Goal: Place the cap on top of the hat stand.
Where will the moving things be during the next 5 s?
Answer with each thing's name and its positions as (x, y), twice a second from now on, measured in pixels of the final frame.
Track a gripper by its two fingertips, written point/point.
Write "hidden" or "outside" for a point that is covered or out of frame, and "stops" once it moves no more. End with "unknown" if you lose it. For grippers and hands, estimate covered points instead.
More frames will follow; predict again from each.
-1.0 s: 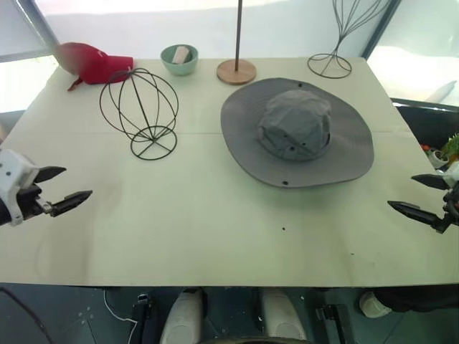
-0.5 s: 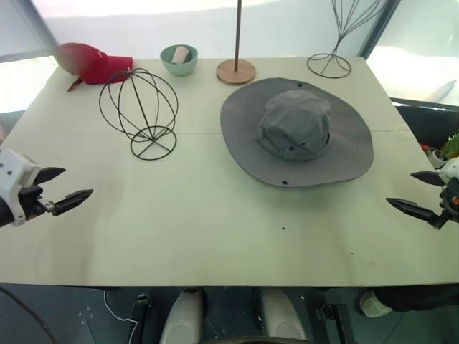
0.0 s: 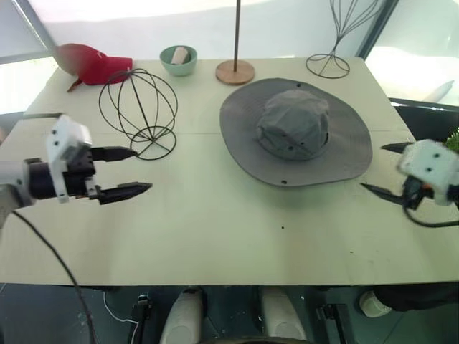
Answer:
gray wide-brimmed hat: (296, 133) (296, 133) (292, 133) (288, 125) (233, 37) (94, 23) (101, 92) (112, 125) (114, 128) (116, 128) (118, 128)
left gripper: (138, 153)/(153, 185) (179, 158)/(188, 192) (181, 155)/(190, 188) (179, 148)/(190, 181) (125, 120)/(148, 149) (14, 135)/(51, 152) (2, 142)/(11, 160) (0, 141)/(3, 159) (0, 137)/(3, 154) (0, 135)/(2, 151) (0, 136)/(18, 152)
right gripper: (380, 147)/(360, 183) (333, 160)/(321, 192) (315, 162)/(310, 186) (321, 155)/(310, 173) (285, 70)/(288, 75) (172, 19)/(175, 24) (166, 98)/(168, 103) (167, 127)/(169, 131) (167, 132)/(169, 137) (170, 128)/(174, 150) (191, 127)/(196, 153)

